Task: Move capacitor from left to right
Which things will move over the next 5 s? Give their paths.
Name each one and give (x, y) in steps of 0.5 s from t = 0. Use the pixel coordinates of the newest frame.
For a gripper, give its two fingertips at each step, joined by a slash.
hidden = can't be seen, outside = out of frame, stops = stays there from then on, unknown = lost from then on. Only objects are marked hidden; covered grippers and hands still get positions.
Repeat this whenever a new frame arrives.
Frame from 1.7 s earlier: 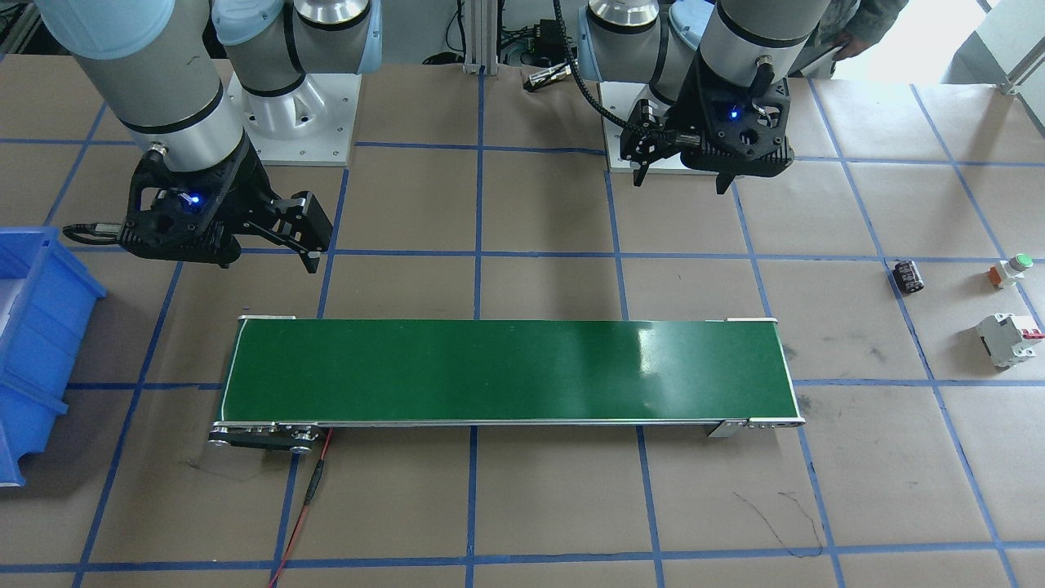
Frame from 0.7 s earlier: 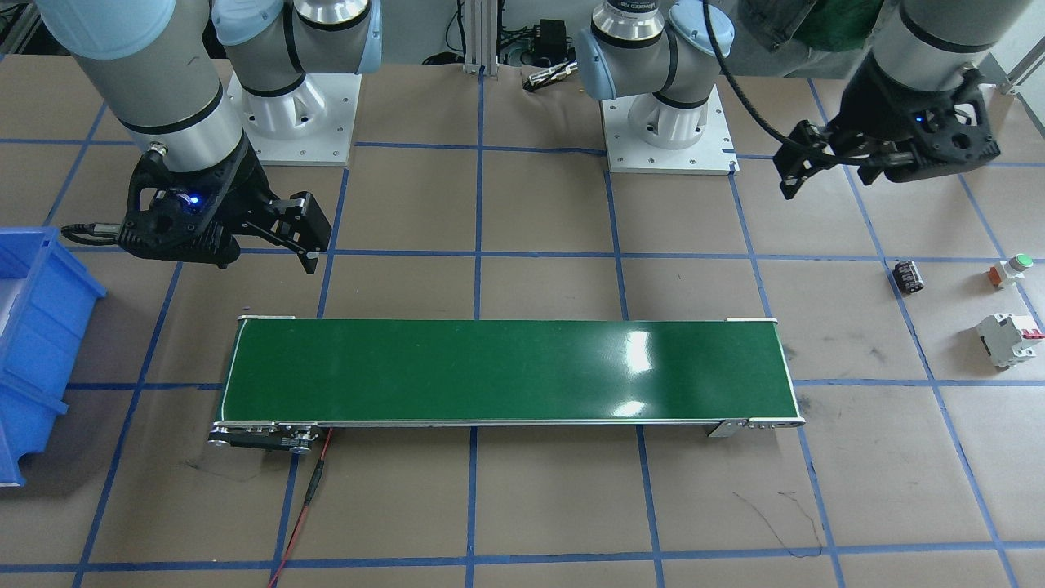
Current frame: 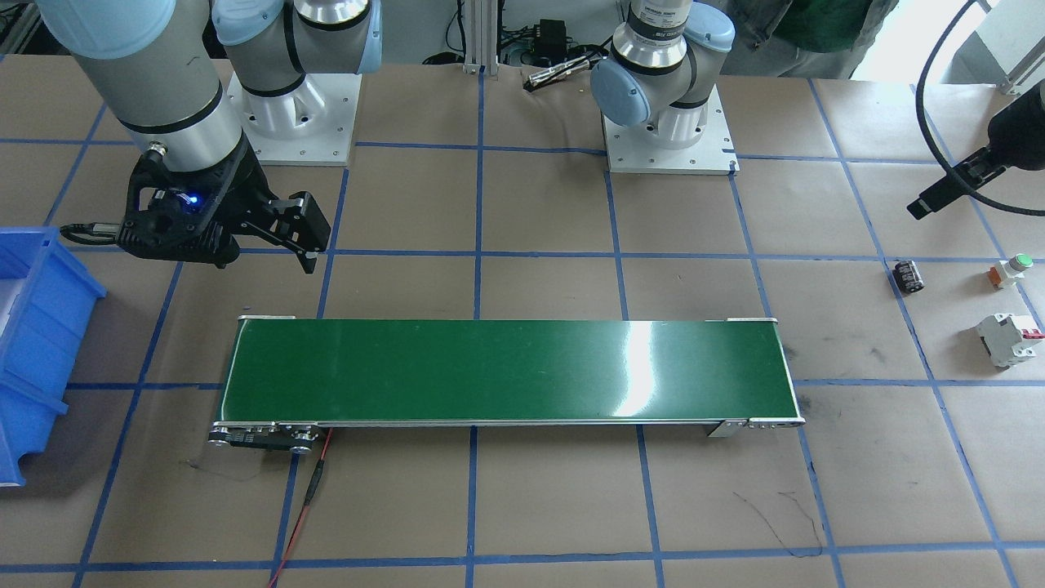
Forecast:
robot's left gripper: (957, 184)/(913, 213) (976, 216)/(931, 240) (974, 229)/(922, 243) (965, 233)/(915, 243) (968, 244)/(920, 252) (939, 271)/(896, 278) (927, 278)/(887, 284) (921, 279)/(885, 285) (915, 269)/(898, 273) (925, 264)/(908, 269) (912, 282)/(895, 291)

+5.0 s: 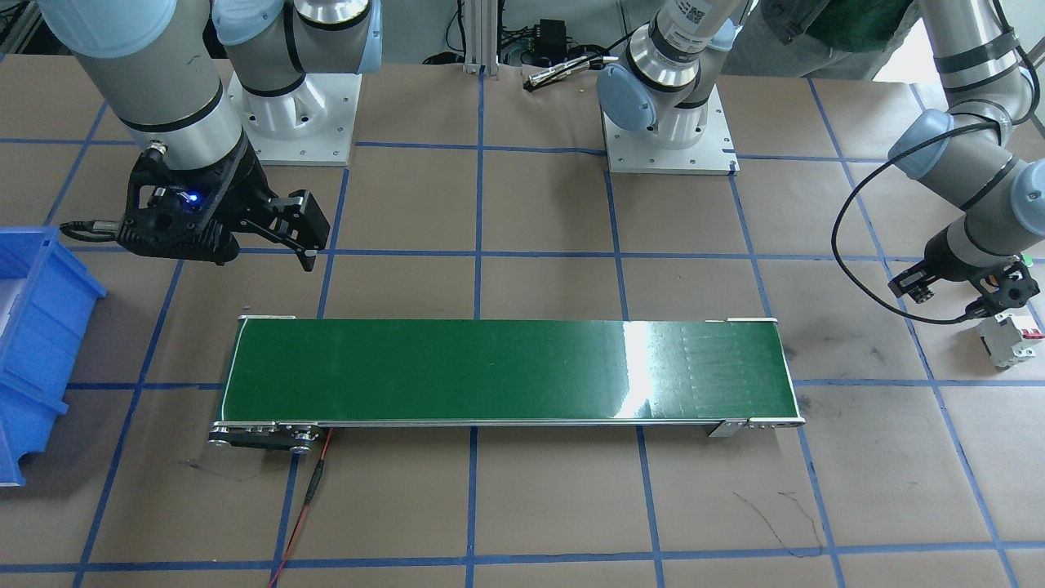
black capacitor: (918, 291) (862, 288) (807, 285) (766, 286) (738, 292) (728, 320) (698, 350) (686, 359) (674, 368) (660, 376) (628, 375)
robot's left gripper: (916, 281)/(899, 290) (863, 272)/(845, 282) (795, 272)/(776, 281) (758, 278)/(739, 286) (737, 281)/(719, 288) (732, 309)/(711, 314) (707, 345)/(685, 344) (698, 355)/(676, 354) (708, 372)/(678, 371) (720, 376)/(671, 374) (761, 385)/(689, 381)

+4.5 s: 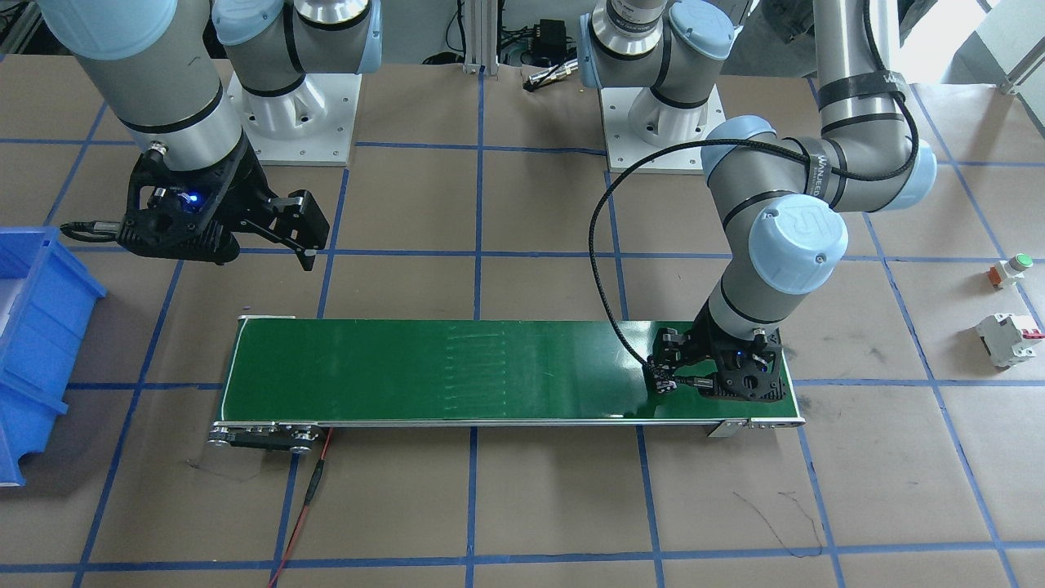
black capacitor: (663, 376) (631, 375) (599, 374) (569, 374) (544, 374) (516, 374) (485, 374) (455, 374) (428, 374) (401, 374) (370, 376)
robot's left gripper: (718, 375)/(671, 373) (759, 384)/(688, 381) (784, 383)/(709, 380) (840, 341)/(758, 343) (832, 320)/(750, 321) (775, 289)/(699, 288) (752, 265)/(678, 262) (750, 249)/(677, 247) stops
robot's right gripper: (307, 263)/(229, 258) (310, 266)/(230, 265) (319, 292)/(242, 298) (331, 304)/(258, 312) (357, 324)/(290, 334) (371, 360)/(307, 370) (377, 369)/(316, 380) (379, 364)/(319, 374) stops

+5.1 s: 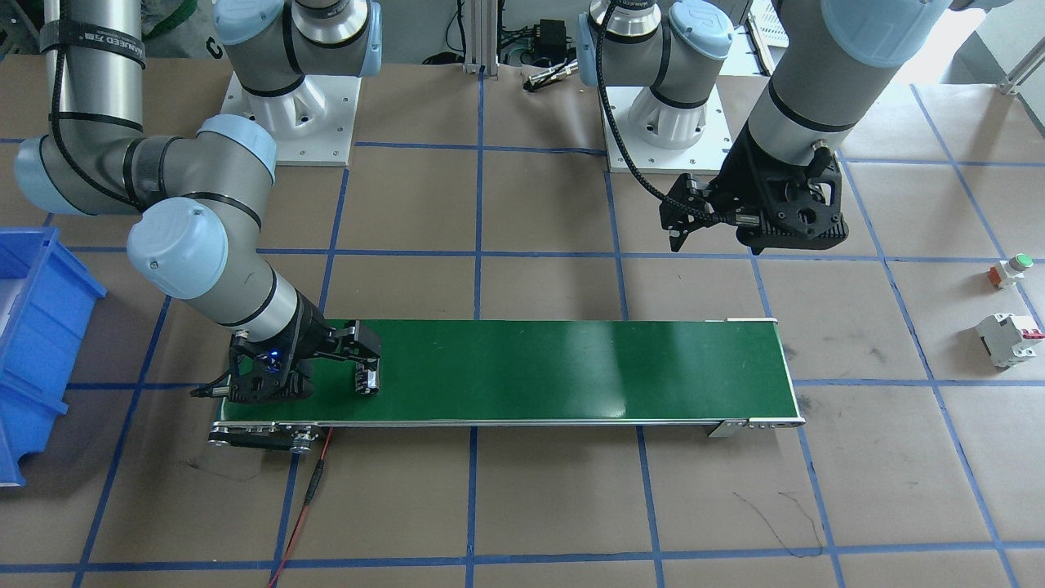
black capacitor: (366, 376) (332, 377) (298, 378) (264, 379) hidden hidden hidden hidden hidden hidden hidden
robot's right gripper: (373, 362)/(314, 369) (374, 358)/(320, 363) (347, 361)/(323, 363) (283, 360)/(259, 362) (162, 336)/(135, 337) (23, 307)/outside outside outside (1, 348)/outside (9, 365)/outside (1, 359)/outside

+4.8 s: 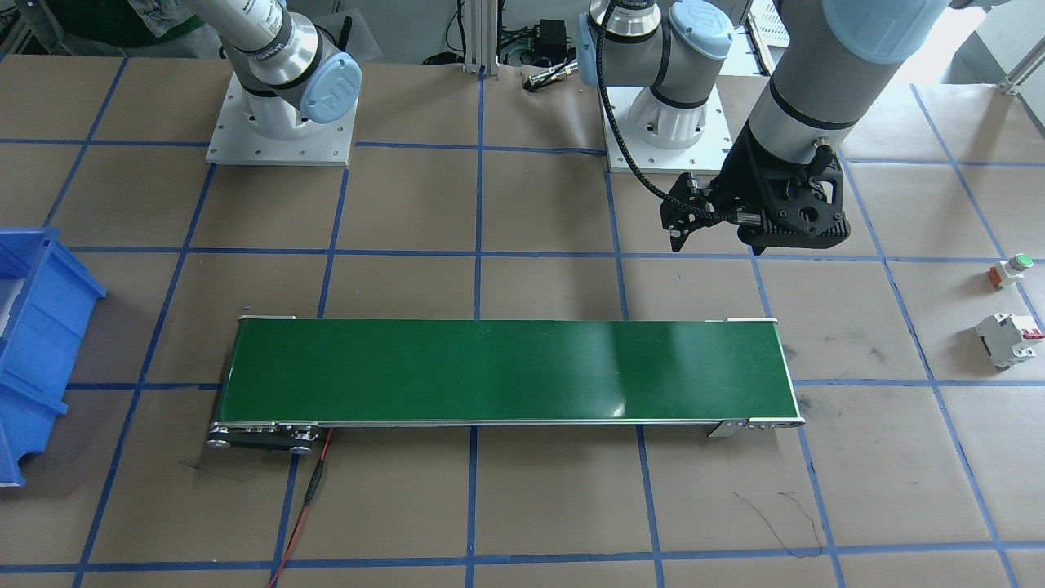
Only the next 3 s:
robot's right gripper: (2, 367)/outside outside outside outside (108, 272)/(21, 277) (204, 270)/(119, 273) (271, 246)/(190, 245)

